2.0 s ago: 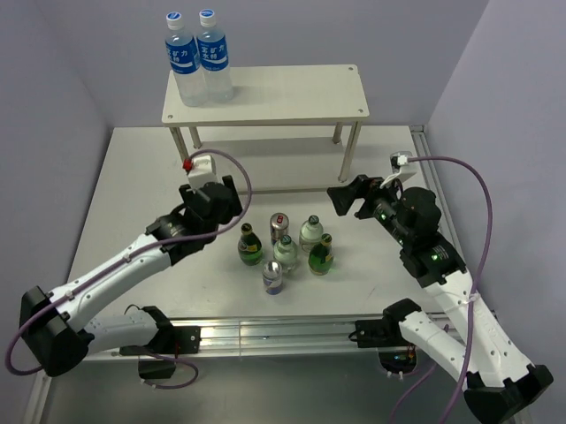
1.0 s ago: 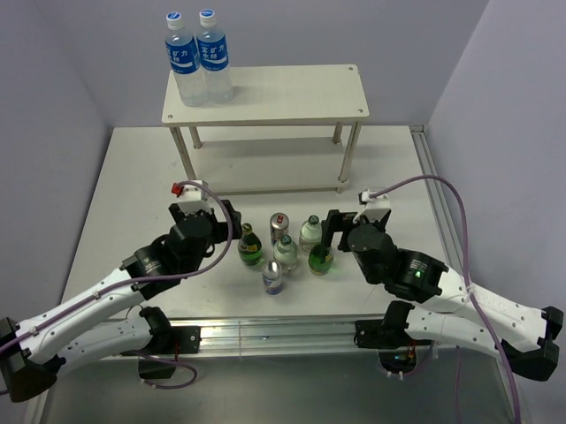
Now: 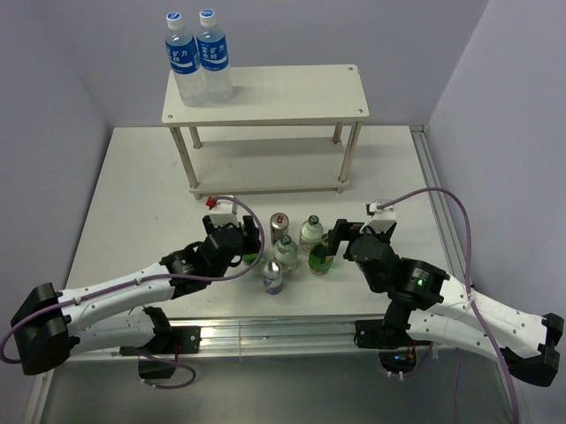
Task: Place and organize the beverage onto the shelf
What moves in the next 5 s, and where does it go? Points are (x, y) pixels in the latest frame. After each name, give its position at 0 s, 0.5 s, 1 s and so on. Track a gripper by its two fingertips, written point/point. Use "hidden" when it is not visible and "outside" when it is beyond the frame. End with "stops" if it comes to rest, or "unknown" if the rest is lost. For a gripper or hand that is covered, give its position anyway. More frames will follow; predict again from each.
green glass bottle: (250, 246) (251, 246) hidden (230, 195) (221, 172) (218, 160) (220, 155) (218, 157) (218, 157) hidden (218, 157)
robot's left gripper: (233, 228)/(258, 228) (242, 225)/(255, 225) (240, 220)/(252, 221) (218, 180)/(230, 179) (207, 155)/(218, 154) (204, 143)/(214, 141) (205, 134)/(214, 131) (202, 134)/(216, 130) (195, 137)/(224, 129) (205, 148)/(238, 144) (270, 218)/(299, 236)
robot's right gripper: (330, 229)/(363, 230) (331, 232)/(363, 232) (331, 233)/(363, 233) (332, 233)/(363, 234) (332, 233)/(363, 234) (330, 234)/(362, 234) (329, 233)/(361, 233) (330, 233)/(361, 233) (331, 234)/(362, 234) (332, 234)/(363, 234) (356, 227)/(386, 237)

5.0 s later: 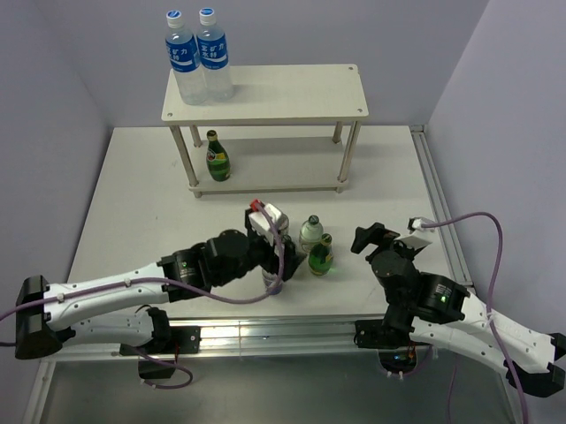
green glass bottle: (321, 255) (321, 255) (321, 255) hidden hidden hidden hidden (246, 163) (243, 165) (242, 160) (241, 158)
robot's left gripper: (280, 231)/(305, 252) (310, 252)/(335, 274) (304, 238)/(334, 253) (321, 236)/(338, 244) (324, 235)/(335, 240) (329, 228)/(340, 234) (314, 190)/(326, 195) (241, 137)/(252, 138) (237, 143)/(247, 144) (230, 141)/(240, 140) (229, 137)/(243, 135)

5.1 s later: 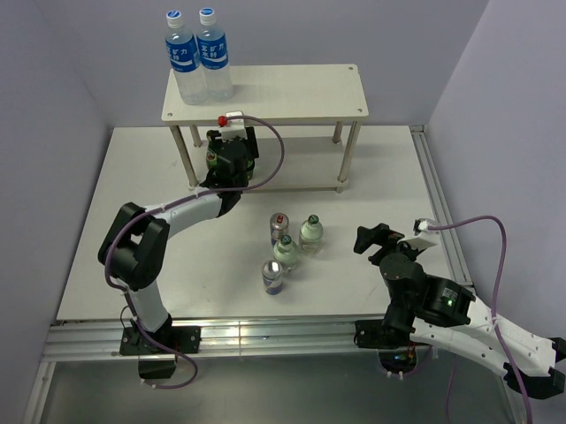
clear glass bottle: (310, 235) (310, 235) (310, 235) (310, 235) (310, 235) (310, 235) (310, 235) (311, 235) (316, 230) (335, 193) (340, 88)
robot's left gripper: (227, 137)/(247, 135) (232, 144)/(263, 143) (236, 192)/(272, 195) (254, 266)/(285, 278) (257, 271)/(287, 281) (266, 265)/(283, 270) stops
robot's right gripper: (360, 226)/(388, 236) (360, 226)/(389, 236) (359, 226)/(388, 236) (356, 226)/(386, 236) (329, 226)/(359, 231) (299, 229)/(329, 230) (295, 233)/(325, 235) (298, 225)/(326, 229) (307, 225)/(329, 228) (319, 179)/(346, 184) (318, 70)/(350, 71)

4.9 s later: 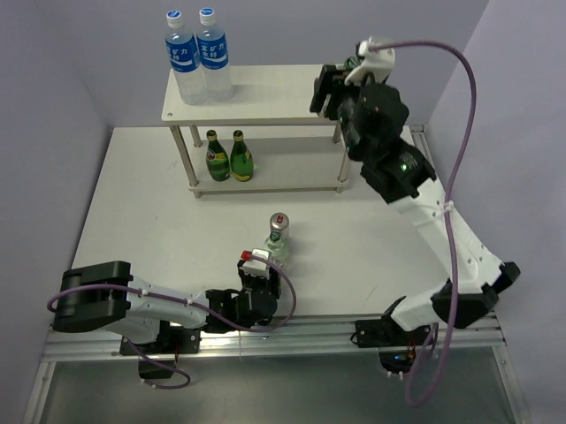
clear glass bottle: (342, 93) (331, 66) (334, 74) stops
robot's left gripper: (263, 266)/(280, 270) (263, 267)/(280, 271) (271, 267)/(288, 271) (273, 269)/(290, 273) (275, 271)/(292, 276) (262, 279)/(280, 284) (219, 238)/(239, 239) (224, 205)/(243, 206) (240, 180)/(258, 181) (247, 179)/(264, 181) (254, 170)/(270, 172)
robot's right gripper: (318, 79)/(350, 80) (313, 66)/(341, 65) (316, 71)/(343, 70) (310, 79)/(344, 79) (318, 95)/(352, 96) (308, 194)/(338, 185) (293, 253)/(320, 243) (275, 265)/(301, 253) (269, 270)/(297, 261) (255, 258)/(284, 251) (259, 244)/(280, 241)

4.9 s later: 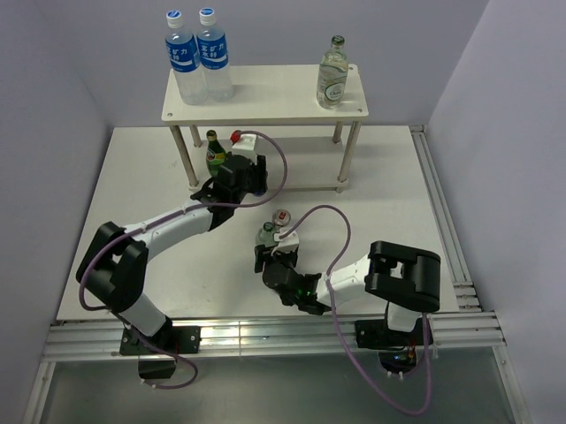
clear glass bottle: (268, 242) (274, 242) (283, 252) (284, 254) (284, 254) (282, 251) (280, 249) (281, 248) (283, 250) (279, 258) (299, 159)
blue and silver can: (256, 178) (270, 171) (280, 163) (281, 159) stops
robot's left gripper: (250, 171)/(266, 172) (264, 165)/(280, 167) (273, 156)/(289, 159) (273, 153)/(290, 156) (267, 154)/(294, 158) (267, 161)/(295, 166) (262, 164)/(291, 170) (257, 172)/(287, 179) (251, 192)/(283, 198) (215, 207)/(249, 208) (207, 225)/(239, 223)
robot's right gripper: (259, 246)/(280, 242) (263, 244)/(285, 242) (271, 254)/(292, 253) (272, 257)/(294, 256) (271, 257)/(293, 257) (272, 264)/(299, 261) (266, 255)/(293, 252) (269, 244)/(296, 243) (273, 243)/(296, 242) (256, 264)/(283, 256) (274, 150)/(307, 143)

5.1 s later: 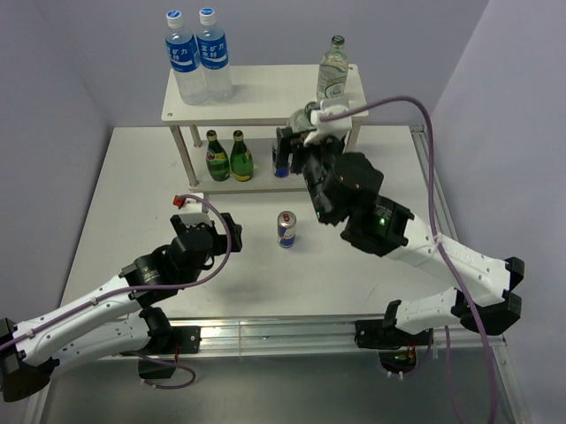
clear glass bottle: (304, 133) (280, 84) (290, 75) (292, 78) stops
robot's left gripper: (208, 226)/(239, 225) (211, 237)/(241, 236) (220, 240)/(250, 241) (224, 242)/(255, 244) (226, 243)/(256, 245) (226, 243)/(257, 246) (227, 243)/(258, 246) (240, 250)/(269, 258) (270, 249)/(298, 261) (279, 221)/(308, 228) (290, 206)/(306, 210)
robot's right gripper: (278, 128)/(312, 122) (258, 83)/(287, 75) (275, 82)/(302, 76) (275, 81)/(302, 77) (275, 81)/(308, 77) (274, 85)/(310, 81) (279, 94)/(315, 90) (291, 146)/(330, 141) (338, 191)/(372, 191) (343, 206)/(376, 204) (345, 207)/(377, 204)

